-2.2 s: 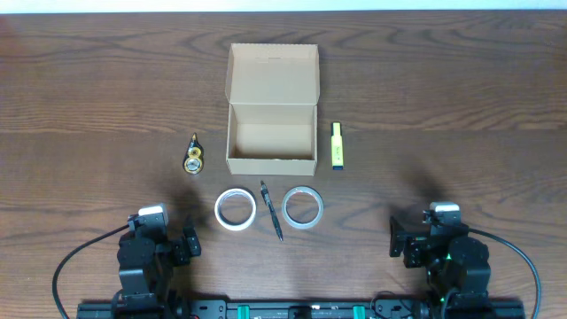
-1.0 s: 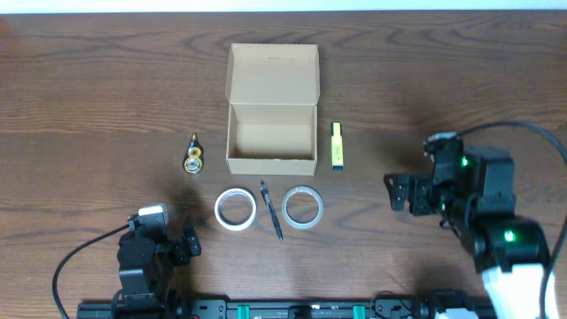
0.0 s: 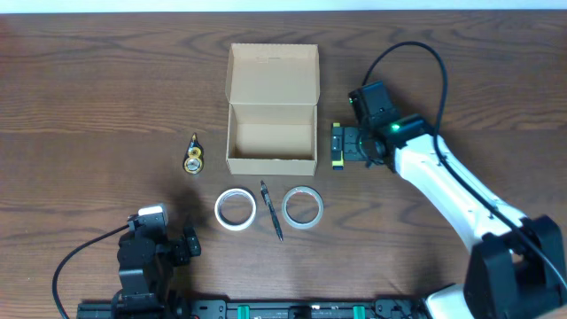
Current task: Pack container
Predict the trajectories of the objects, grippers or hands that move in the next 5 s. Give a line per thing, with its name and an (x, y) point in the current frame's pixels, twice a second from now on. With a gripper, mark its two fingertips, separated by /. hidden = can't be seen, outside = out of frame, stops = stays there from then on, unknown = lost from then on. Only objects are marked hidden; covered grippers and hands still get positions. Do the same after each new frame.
yellow highlighter: (337, 146) (337, 146) (337, 146) (338, 146) (345, 148) (349, 147) (353, 133) (315, 121) (291, 121) (286, 137) (285, 136)
robot's right gripper: (337, 145)/(380, 146) (334, 145)/(372, 150) (336, 144)/(367, 151) (333, 146)/(365, 150) (338, 147)/(359, 150) (349, 152)/(355, 153) (347, 132)/(354, 131) (294, 100)/(300, 96) (287, 126)/(291, 121) (284, 141)/(288, 136) (282, 140)/(288, 133)

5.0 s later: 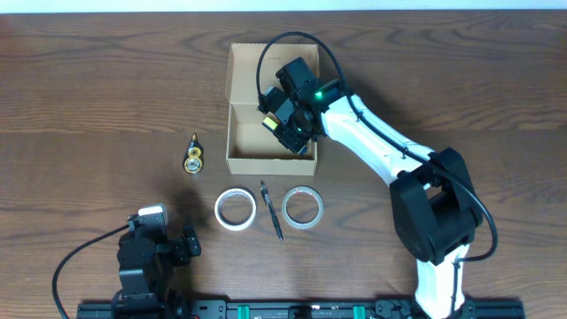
clear tape roll: (302, 207) (302, 207) (302, 207) (302, 207) (302, 207) (302, 207) hidden hidden hidden (313, 215) (322, 221)
robot's right gripper: (282, 140)/(288, 133) (276, 136)/(287, 124) (270, 126)/(294, 102) (303, 167)/(341, 141) (324, 216)/(361, 190) (290, 251)/(316, 215) (287, 245)/(311, 213) (283, 239)/(303, 213) (292, 234)/(303, 219) (299, 227)/(299, 227) (310, 237)/(311, 237)

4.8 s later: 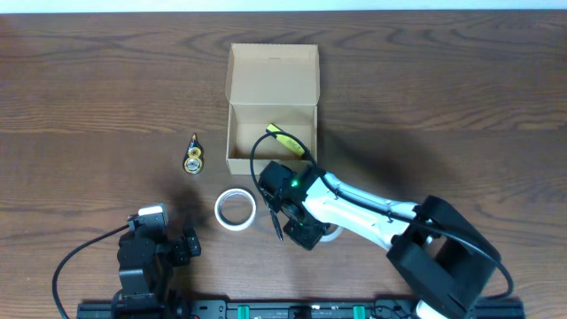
clear tape roll: (322, 221) hidden hidden hidden (290, 132) (292, 138) (289, 140) (284, 148) stops
robot's right gripper: (312, 236)/(312, 236) (298, 214)/(299, 213) (276, 128)/(277, 128) (274, 138)/(275, 138) (277, 142)/(278, 141) (279, 150)/(280, 149) (276, 147)/(276, 147) (270, 158)/(282, 146) (266, 148)/(280, 134) (275, 147)/(299, 126) (296, 205)/(323, 180)

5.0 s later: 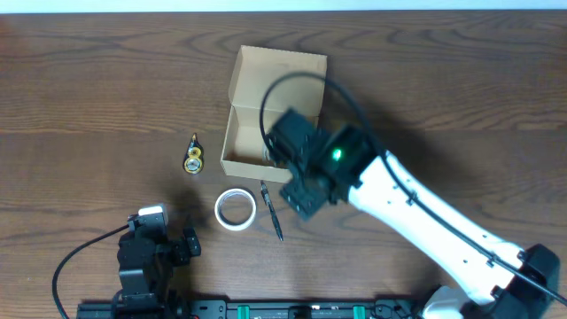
black pen: (272, 211) hidden hidden (272, 211) (274, 211) (277, 211) (286, 219) hidden hidden hidden hidden
robot's right gripper: (296, 205)/(323, 180) (276, 236)/(308, 209) (268, 234)/(296, 211) (263, 227)/(286, 208) (270, 227)/(286, 215) (278, 222)/(279, 221) (289, 229)/(290, 228) (289, 219)/(290, 218) (283, 133)/(284, 133) (282, 138)/(283, 137) (281, 146)/(282, 145)

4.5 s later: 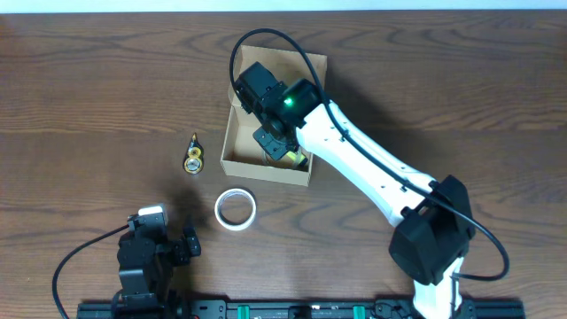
robot's right gripper: (282, 138)/(283, 137) (281, 146)/(282, 145) (276, 148)/(282, 142) (258, 151)/(288, 120) (269, 129)/(308, 93) (358, 160)/(410, 140) (422, 206)/(481, 205) (419, 205)/(474, 204) (419, 202)/(468, 208) (401, 211)/(447, 213) (401, 211)/(447, 212)

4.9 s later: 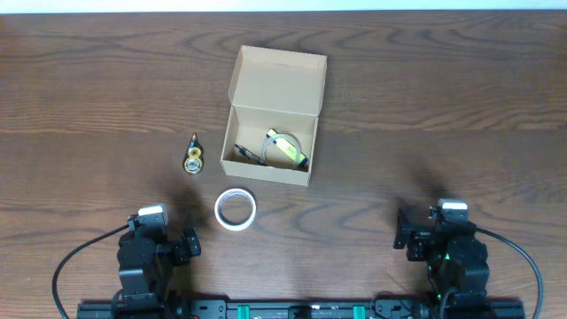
robot's left gripper: (146, 224)/(189, 218) (144, 218)/(188, 212) (133, 163)/(180, 158) (144, 147)/(188, 142) (153, 145)/(195, 143) (162, 148)/(201, 148) (171, 157)/(209, 159) (171, 160)/(209, 162) (178, 162)/(203, 164) (183, 161)/(199, 162) (167, 117)/(185, 118)

